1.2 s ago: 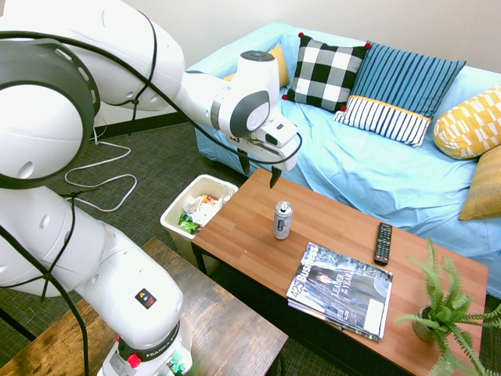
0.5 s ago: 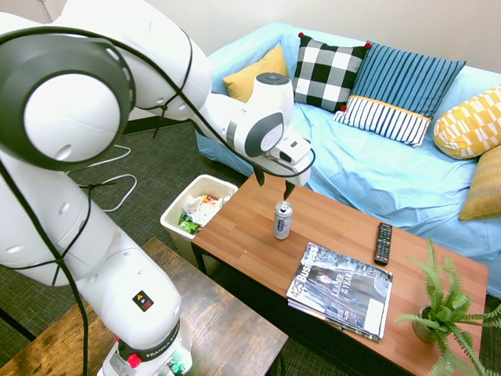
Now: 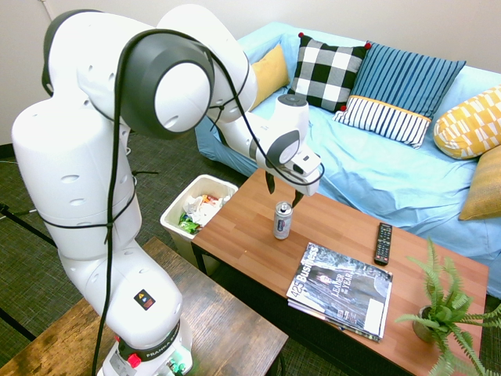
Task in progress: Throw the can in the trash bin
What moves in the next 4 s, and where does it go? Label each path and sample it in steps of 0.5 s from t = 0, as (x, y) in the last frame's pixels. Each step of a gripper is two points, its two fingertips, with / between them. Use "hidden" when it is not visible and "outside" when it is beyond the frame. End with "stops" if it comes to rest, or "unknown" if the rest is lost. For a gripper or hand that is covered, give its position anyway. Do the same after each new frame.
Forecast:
silver drink can: (283, 220) (283, 220) (283, 220) (268, 203) (252, 183) (227, 168) (212, 169) (198, 172) (194, 175)
gripper: (294, 205)/(274, 192) (294, 215)/(276, 202) (293, 219)/(276, 206) (290, 217)/(275, 205) (260, 180)/(248, 173) (231, 161)/(220, 156) (213, 160)/(202, 155) (203, 167)/(191, 163) (199, 168)/(187, 164)

